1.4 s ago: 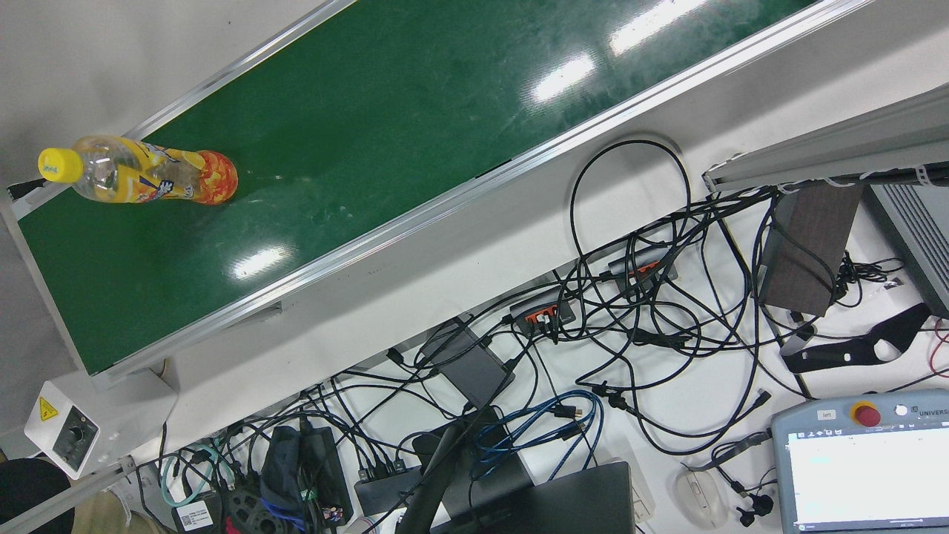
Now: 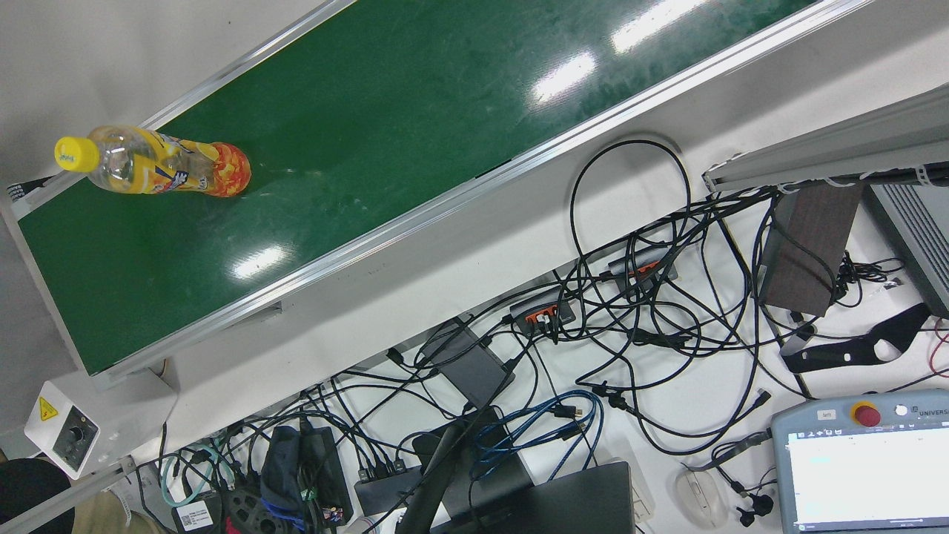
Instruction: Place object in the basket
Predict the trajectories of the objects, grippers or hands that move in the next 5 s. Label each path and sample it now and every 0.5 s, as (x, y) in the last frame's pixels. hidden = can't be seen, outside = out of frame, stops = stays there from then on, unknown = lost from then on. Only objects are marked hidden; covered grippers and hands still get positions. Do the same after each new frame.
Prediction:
plastic bottle with yellow cap: (156, 163) (161, 160) (167, 157) (172, 153) (178, 149) (184, 146) (190, 142) (196, 139) (202, 135) (208, 132) (213, 128)

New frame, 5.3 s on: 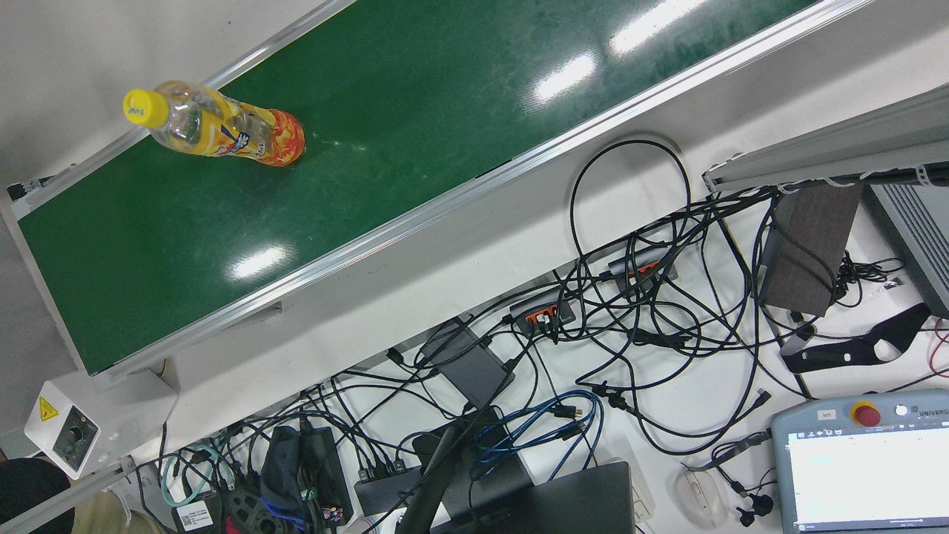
plastic bottle with yellow cap: (216, 126) (222, 122) (228, 119) (234, 114) (240, 110) (247, 106) (254, 103) (259, 99) (264, 96) (271, 92) (277, 87)

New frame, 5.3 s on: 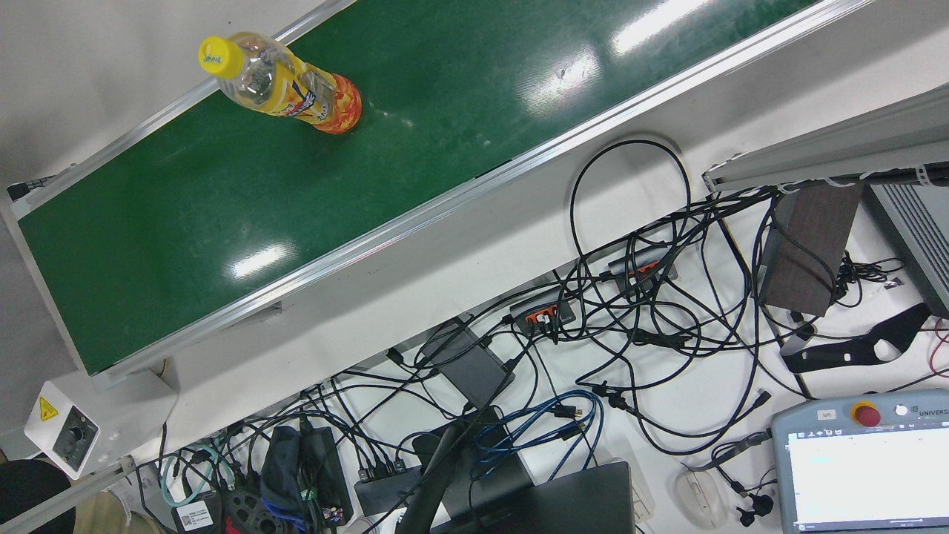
plastic bottle with yellow cap: (282, 85) (289, 80) (295, 76) (302, 72) (308, 68) (315, 63) (322, 59) (329, 54) (335, 50) (342, 46) (349, 42)

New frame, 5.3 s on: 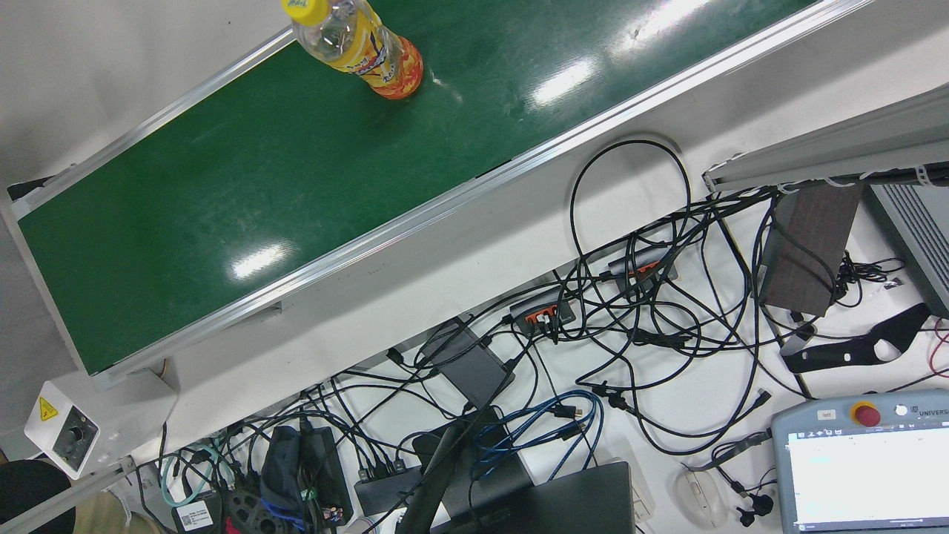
plastic bottle with yellow cap: (354, 39) (362, 35) (370, 31) (377, 27) (384, 24) (391, 21) (399, 18) (408, 15) (416, 12) (424, 10) (432, 9)

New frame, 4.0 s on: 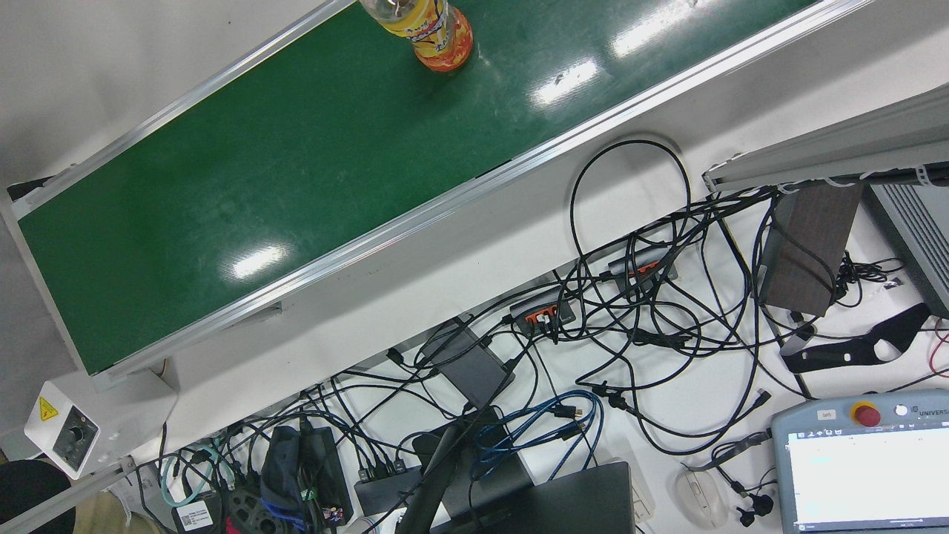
plastic bottle with yellow cap: (415, 12) (424, 10) (432, 9) (441, 7) (450, 7) (458, 6) (467, 4) (476, 3) (485, 3) (493, 2) (502, 2)

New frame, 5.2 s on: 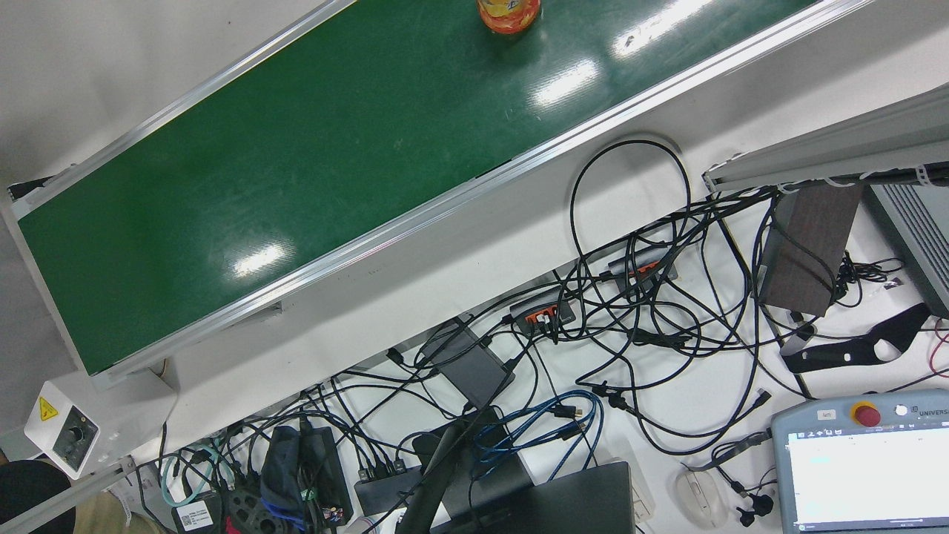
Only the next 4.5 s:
plastic bottle with yellow cap: (506, 1) (513, 1) (520, 1) (527, 1) (534, 1) (540, 1) (547, 0) (554, 0) (560, 0) hidden

